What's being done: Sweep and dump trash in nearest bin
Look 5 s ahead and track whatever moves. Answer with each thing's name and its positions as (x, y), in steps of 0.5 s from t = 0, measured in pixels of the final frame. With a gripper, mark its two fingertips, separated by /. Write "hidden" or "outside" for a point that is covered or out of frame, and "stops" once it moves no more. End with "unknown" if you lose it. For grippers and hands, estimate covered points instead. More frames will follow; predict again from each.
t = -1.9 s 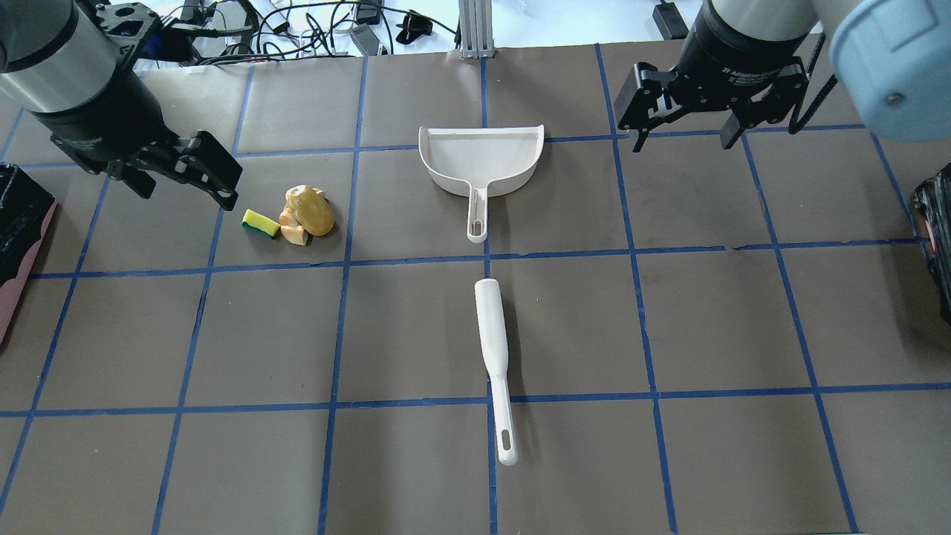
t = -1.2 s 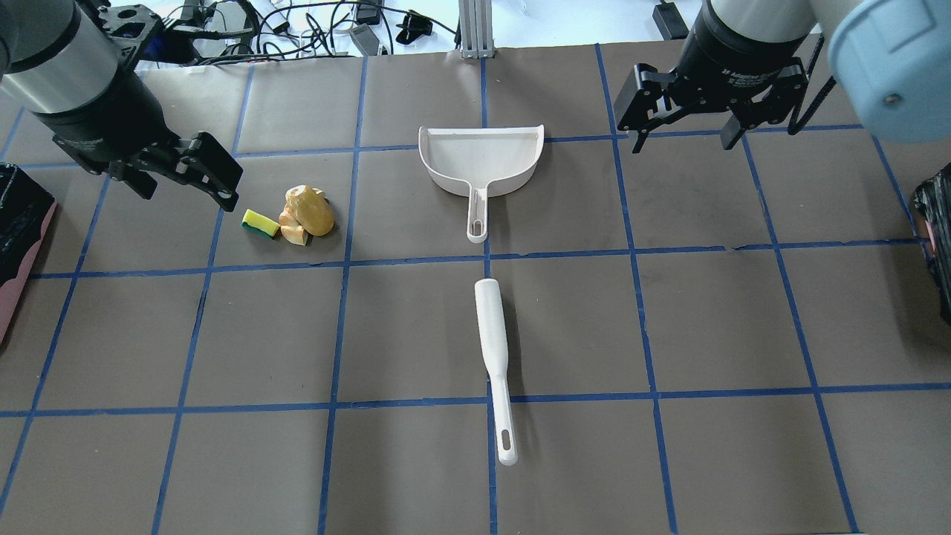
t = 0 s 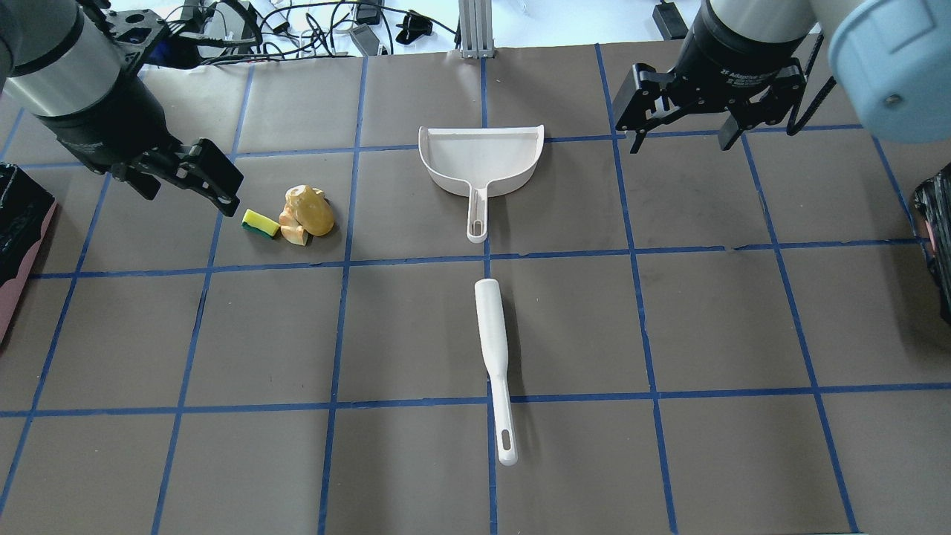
white dustpan: (481, 169) (481, 169) (481, 169) (481, 169) (481, 169) (481, 169) (481, 169) (481, 169) (481, 169) (473, 162) (455, 146)
white hand brush: (495, 367) (495, 367) (495, 367) (495, 367) (495, 367) (495, 367) (495, 370) (495, 368) (507, 363) (519, 357) (519, 356)
robot's left gripper: (159, 194)/(232, 209) (161, 192)/(234, 207) (176, 176)/(246, 189) (222, 146)/(288, 157) (297, 121)/(358, 128) (379, 140)/(438, 145) (425, 166)/(479, 169) (448, 204)/(497, 205) (455, 216)/(498, 217) (463, 220)/(490, 220) (453, 207)/(472, 208)
robot's right gripper: (634, 147)/(717, 145) (632, 150)/(715, 148) (554, 236)/(633, 223) (488, 385)/(560, 364) (479, 439)/(543, 421) (480, 439)/(536, 428) (490, 444)/(509, 441) (488, 443)/(507, 442) (492, 435)/(510, 438) (494, 425)/(511, 430) (492, 425)/(509, 430)

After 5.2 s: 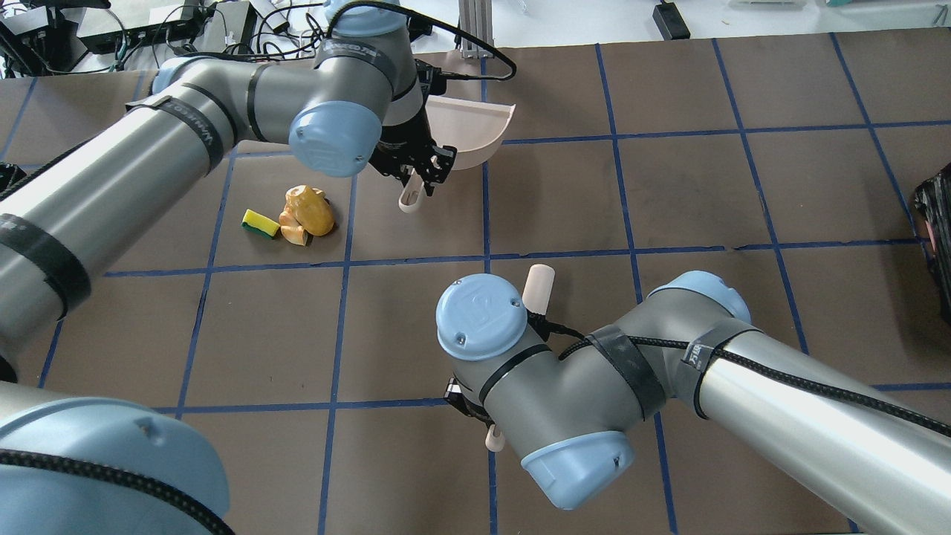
white dustpan: (446, 138) (365, 123) (295, 128) (241, 150) (187, 172) (158, 184) (139, 200) (121, 221) (118, 228) (120, 232) (135, 232)
white hand brush: (519, 355) (511, 343) (478, 303) hidden hidden hidden hidden hidden hidden (318, 276) (303, 269)
golden-brown oval bun: (314, 213) (314, 213) (313, 213) (298, 216) (284, 220) (276, 221) (275, 221) (273, 221) (268, 221) (263, 221) hidden
pale croissant: (296, 215) (296, 215) (295, 216) (281, 219) (267, 223) (260, 224) (259, 224) (257, 224) (254, 224) (251, 224) hidden
robot's left gripper: (412, 190)/(430, 192) (299, 164)/(315, 172) (216, 164)/(228, 176) (137, 190)/(140, 205) (72, 193)/(71, 210) (56, 183)/(55, 201) (32, 193)/(27, 211) (7, 205)/outside (9, 217)/(2, 233) (28, 218)/(22, 234) (49, 216)/(42, 231)
robot's right gripper: (493, 423)/(510, 429) (486, 412)/(504, 418) (437, 364)/(452, 371) (344, 350)/(358, 358) (301, 346)/(314, 354) (298, 347)/(311, 354) (298, 347)/(311, 354) (297, 346)/(310, 354) (287, 336)/(299, 344) (272, 325)/(284, 333) (255, 318)/(267, 326)

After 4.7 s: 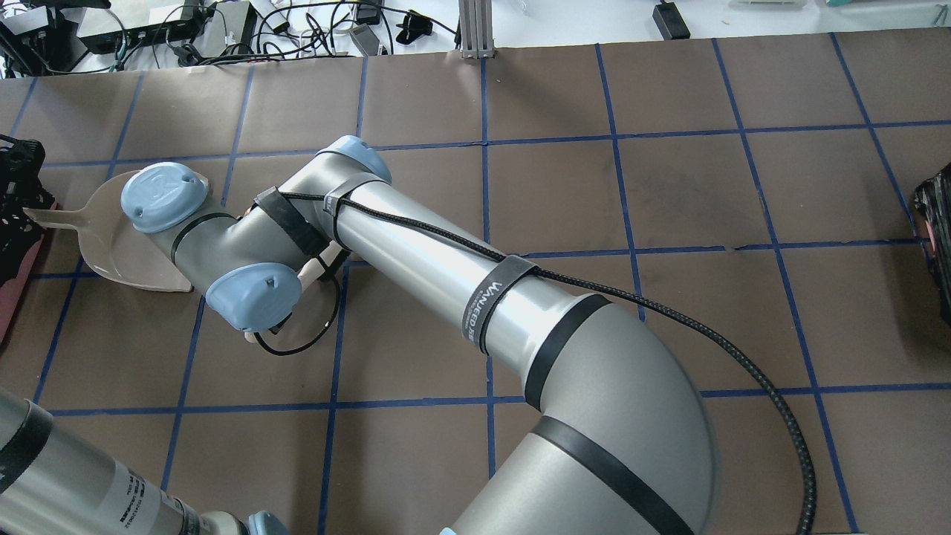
white dustpan: (131, 230) (138, 233) (141, 233) (142, 233) (145, 233) (147, 233) (147, 233) (147, 233) (147, 233) (137, 213) (140, 201)
white hand brush: (311, 270) (298, 267) (258, 260) (227, 255) (220, 255) (215, 253) (264, 206) (293, 179) (282, 198) (253, 198) (237, 197)
robot's left gripper: (40, 215)/(34, 230) (49, 216)/(42, 232) (50, 217)/(43, 232) (50, 218)/(43, 233) (58, 218)/(51, 234) (61, 217)/(55, 232) (61, 217)/(55, 232) (61, 217)/(55, 232) (60, 215)/(54, 231) (44, 193)/(38, 208) (54, 184)/(49, 199)
robot's right gripper: (265, 320)/(277, 328) (252, 318)/(264, 326) (231, 324)/(245, 331) (199, 325)/(217, 326) (190, 331)/(209, 329) (194, 320)/(212, 323) (234, 276)/(249, 282) (259, 239)/(272, 247) (249, 265)/(264, 270) (230, 273)/(247, 274) (221, 272)/(238, 270)

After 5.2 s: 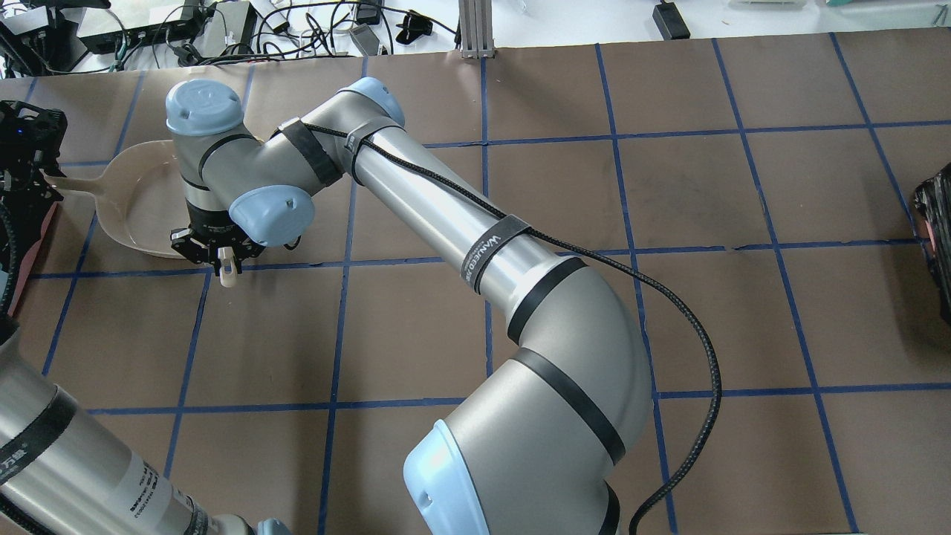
white hand brush: (233, 196) (197, 207) (176, 210) (198, 201) (247, 195) (252, 199) (251, 194) (246, 184) (245, 180) (219, 195) (181, 221)
yellow and green sponge: hidden hidden hidden hidden hidden hidden hidden hidden (190, 227) (182, 217) (153, 227)
golden-brown oval bun: hidden hidden hidden hidden hidden hidden hidden (195, 168) (195, 168) (189, 169) (159, 177)
pale croissant: hidden (245, 159) (244, 159) (245, 159) (250, 158) (250, 158) (250, 158) hidden hidden hidden (237, 186)
robot's right gripper: (218, 271)/(235, 269) (187, 281)/(205, 279) (151, 284)/(171, 283) (181, 268)/(199, 270) (203, 248)/(217, 257) (202, 245)/(214, 255) (200, 257)/(215, 264) (208, 245)/(224, 249) (208, 246)/(224, 250) (187, 263)/(204, 266) (158, 292)/(176, 293)

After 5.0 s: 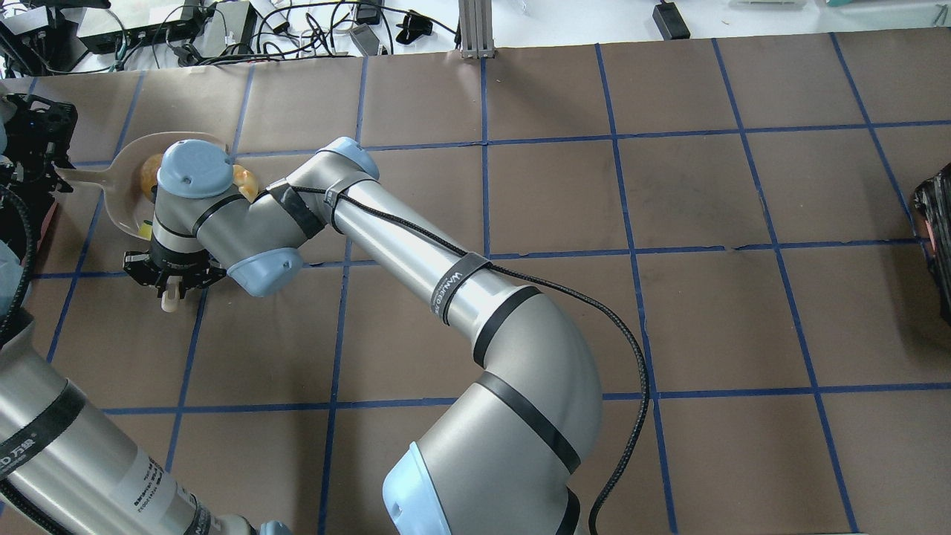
white dustpan: (155, 189) (156, 187) (156, 188) (157, 189) (157, 189) (157, 189) (157, 189) (153, 186) (137, 189) (105, 194) (65, 197)
white hand brush: (183, 221) (159, 219) (186, 202) (229, 183) (253, 186) (233, 207) (196, 211) (202, 204) (248, 195) (311, 205) (375, 238)
yellow and green sponge: (153, 227) hidden hidden (174, 215) (175, 215) (173, 214) (152, 218) (147, 217) (130, 221) (114, 226) hidden
golden-brown oval bun: (159, 177) hidden hidden (159, 183) (159, 182) (159, 180) (149, 181) (142, 179) (126, 181) (110, 184) hidden
pale croissant: (238, 186) (226, 186) (226, 186) hidden hidden hidden hidden (178, 190) (165, 194) (152, 198) hidden
robot's left gripper: (68, 173)/(63, 188) (69, 171)/(65, 186) (71, 173)/(66, 187) (72, 174)/(67, 188) (72, 174)/(68, 188) (73, 174)/(68, 189) (73, 174)/(68, 189) (69, 172)/(64, 187) (53, 168)/(48, 184) (1, 180)/outside outside
robot's right gripper: (160, 291)/(177, 292) (130, 287)/(149, 289) (155, 269)/(173, 272) (204, 240)/(220, 244) (227, 239)/(241, 244) (209, 263)/(225, 266) (165, 277)/(183, 279) (168, 275)/(186, 276) (236, 254)/(253, 255) (312, 275)/(329, 276) (405, 307)/(422, 307)

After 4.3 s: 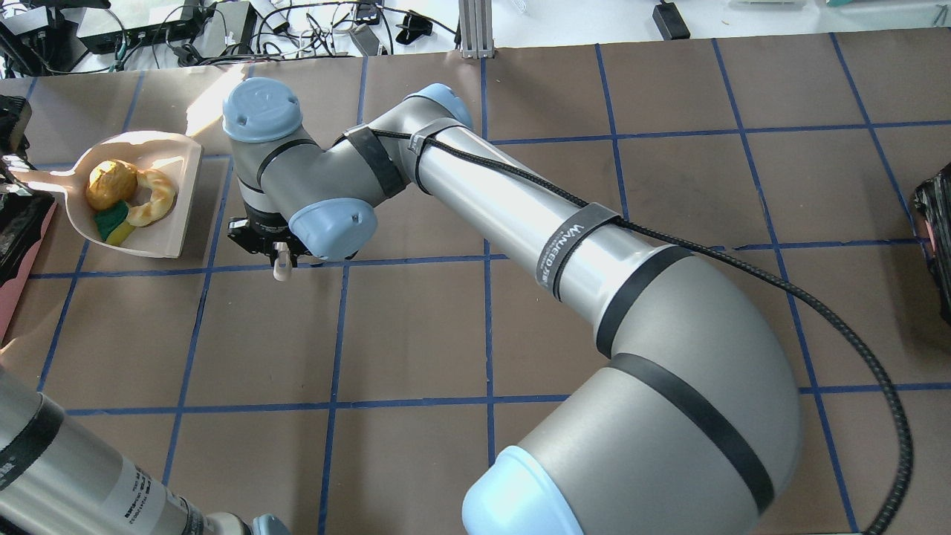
white dustpan: (123, 193) (83, 196) (42, 198) (2, 201) hidden hidden hidden hidden hidden hidden (0, 110)
white hand brush: (282, 190) (347, 223) (411, 257) (476, 290) (480, 307) (481, 323) (481, 327) (479, 341) (476, 352) stops
robot's left gripper: (29, 175)/(22, 190) outside outside outside outside outside outside outside outside outside outside
robot's right gripper: (277, 262)/(293, 263) (365, 295)/(382, 295) (442, 329)/(460, 329) (473, 360)/(490, 360) (479, 378)/(497, 377) (482, 396)/(500, 395) (482, 399)/(500, 398) (476, 398)/(503, 397) (473, 396)/(505, 395) (471, 394)/(505, 392) (462, 357)/(498, 354)

